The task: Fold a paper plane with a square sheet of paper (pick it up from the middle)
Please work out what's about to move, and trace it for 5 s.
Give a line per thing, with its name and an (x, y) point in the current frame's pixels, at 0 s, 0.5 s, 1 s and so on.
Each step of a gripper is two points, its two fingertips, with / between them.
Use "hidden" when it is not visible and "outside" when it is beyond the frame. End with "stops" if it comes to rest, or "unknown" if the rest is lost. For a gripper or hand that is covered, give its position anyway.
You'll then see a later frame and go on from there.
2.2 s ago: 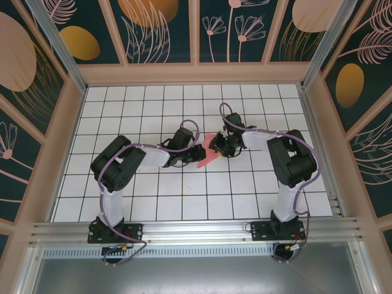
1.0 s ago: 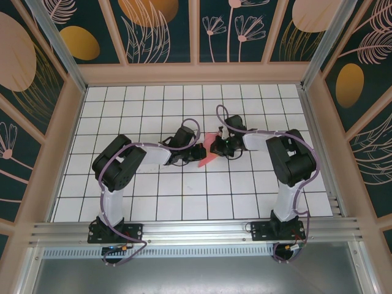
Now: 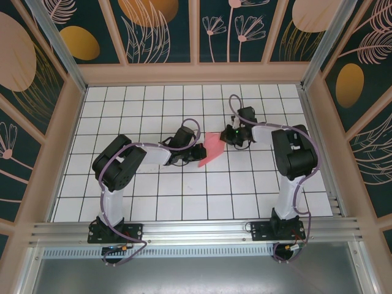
robot's left gripper: (205, 155)/(206, 155) (205, 155)/(206, 155) (205, 155)/(205, 155) (205, 155)/(205, 155) (205, 155)/(206, 155) (198, 151)/(198, 151) (207, 157)/(208, 156) (206, 161)/(207, 161) (206, 158)/(207, 158) (209, 149)/(210, 149) (205, 157)/(206, 157)
robot's right gripper: (220, 139)/(221, 139) (211, 141)/(211, 141) (215, 139)/(215, 140) (225, 128)/(226, 129) (210, 145)/(210, 145) (210, 148)/(210, 148) stops

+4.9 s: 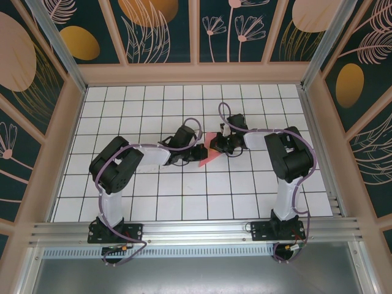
robot's left gripper: (207, 154)/(208, 154) (206, 155)/(206, 155) (208, 154)/(208, 154) (203, 162)/(203, 162) (200, 168)/(200, 168) (204, 157)/(204, 157) (210, 151)/(210, 151) (209, 153)/(210, 153) (199, 165)/(200, 165) (203, 159)/(203, 159) (203, 160)/(203, 160)

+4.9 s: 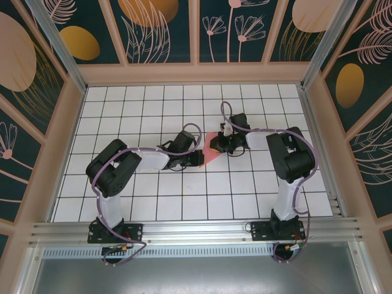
pink folded paper: (213, 146) (213, 146) (213, 146) (213, 146) (213, 146) (213, 146) (214, 146) (214, 146) (214, 146) (214, 145) (213, 138)
robot's left gripper: (203, 160)/(203, 160) (203, 160)/(203, 160) (203, 160)/(203, 160) (202, 157)/(206, 157) (182, 144)/(198, 141) (178, 148)/(196, 144) (185, 148)/(198, 145) (206, 146)/(209, 145) (204, 148)/(206, 147) (204, 148)/(206, 147) (186, 145)/(194, 142)
robot's right gripper: (209, 147)/(209, 147) (206, 151)/(207, 151) (220, 136)/(220, 136) (224, 129)/(227, 132) (215, 143)/(220, 148) (212, 142)/(217, 146) (213, 141)/(217, 145) (214, 140)/(219, 144) (215, 140)/(219, 144) (212, 142)/(215, 145) (212, 142)/(212, 143)

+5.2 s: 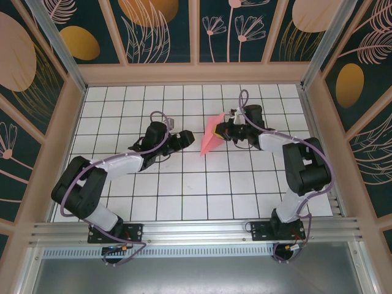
pink folded paper: (213, 133) (205, 129) (203, 129) (197, 130) hidden hidden (187, 140) (187, 140) (187, 140) stops
robot's left gripper: (181, 143)/(193, 137) (195, 140)/(202, 134) (198, 139)/(201, 136) (192, 139)/(193, 138) (173, 139)/(173, 139) (184, 145)/(188, 145) (192, 139)/(209, 139) (165, 135)/(184, 128) (148, 153)/(167, 144) stops
robot's right gripper: (213, 131)/(213, 131) (205, 127)/(205, 127) (204, 127)/(204, 127) (209, 126)/(214, 132) (226, 139)/(236, 146) (232, 148)/(243, 155) (234, 149)/(246, 156) (219, 159)/(225, 162) (193, 145)/(198, 147) (187, 144)/(192, 146) (184, 145)/(189, 147)

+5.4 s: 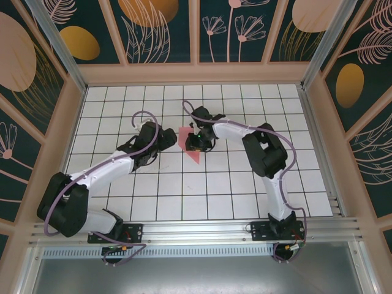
pink folded paper: (190, 143) (201, 145) (207, 147) (207, 146) (206, 146) (206, 146) (206, 146) (206, 146) (206, 145) (203, 144) (200, 144)
robot's left gripper: (152, 145)/(171, 135) (164, 147)/(181, 139) (180, 154)/(191, 146) (191, 156)/(201, 150) (197, 155)/(206, 148) (198, 153)/(208, 145) (196, 154)/(206, 146) (200, 153)/(207, 147) (204, 150)/(205, 150) (200, 147)/(201, 147) (199, 149)/(199, 149)
robot's right gripper: (189, 150)/(195, 150) (209, 152)/(215, 152) (212, 153)/(217, 154) (214, 151)/(218, 153) (214, 151)/(218, 153) (215, 152)/(218, 153) (215, 152)/(218, 153) (216, 152)/(219, 153) (216, 150)/(221, 153) (207, 147)/(216, 145) (205, 157)/(212, 151)

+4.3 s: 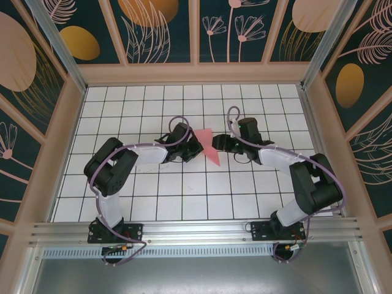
pink folded paper: (205, 144) (200, 143) (199, 145) (197, 147) (196, 147) (195, 146) (195, 148) stops
robot's left gripper: (201, 150)/(202, 149) (198, 150)/(199, 149) (200, 147)/(200, 146) (196, 146)/(199, 143) (194, 145)/(195, 144) (194, 147)/(194, 147) (191, 148)/(194, 145) (176, 142)/(183, 135) (177, 149)/(183, 143) (185, 151)/(189, 147) (190, 151)/(193, 149)
robot's right gripper: (213, 142)/(221, 144) (206, 157)/(215, 151) (204, 159)/(209, 153) (207, 158)/(208, 156) (206, 158)/(208, 155) (200, 153)/(203, 149) (199, 153)/(199, 152) stops

